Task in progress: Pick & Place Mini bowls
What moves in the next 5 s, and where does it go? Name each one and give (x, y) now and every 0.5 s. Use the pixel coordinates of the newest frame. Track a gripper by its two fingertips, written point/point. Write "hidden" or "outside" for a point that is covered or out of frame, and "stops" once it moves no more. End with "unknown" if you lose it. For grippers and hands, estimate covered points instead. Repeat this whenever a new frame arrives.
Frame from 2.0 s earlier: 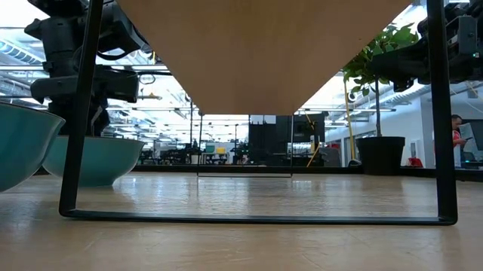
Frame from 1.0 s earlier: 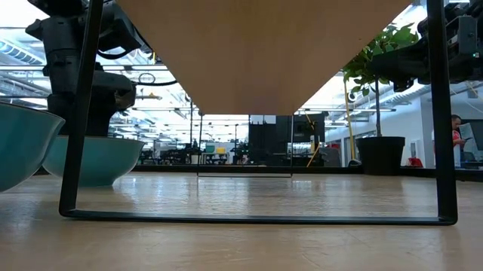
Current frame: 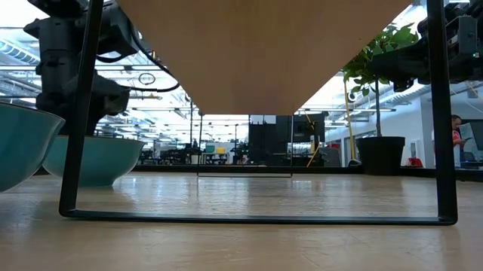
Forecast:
teal mini bowl: (91, 160) (91, 160) (86, 160) (91, 126) hidden hidden hidden hidden hidden hidden hidden
robot's left gripper: (73, 165)/(87, 159) (77, 165)/(79, 162) (79, 164)/(77, 163) (96, 116)/(96, 116) outside outside (240, 16)/(240, 15) (240, 25)/(240, 15) outside outside outside

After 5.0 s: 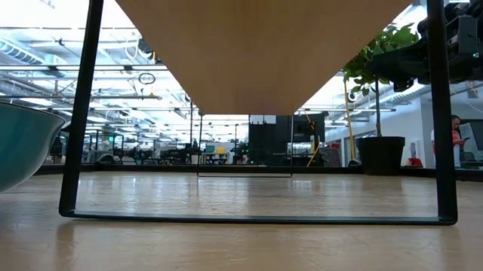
robot's left gripper: outside (41, 36)/(16, 19) (28, 75)/outside (29, 102)/outside (28, 104)/outside (24, 116)/outside (2, 130)/outside outside outside outside outside

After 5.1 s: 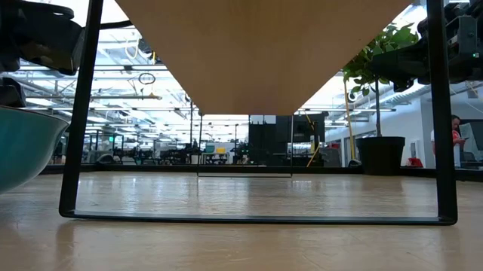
robot's left gripper: outside outside outside outside outside (220, 6)/(220, 6) (221, 13)/(225, 1) outside outside (116, 41)/(109, 34) (116, 62)/(109, 56)

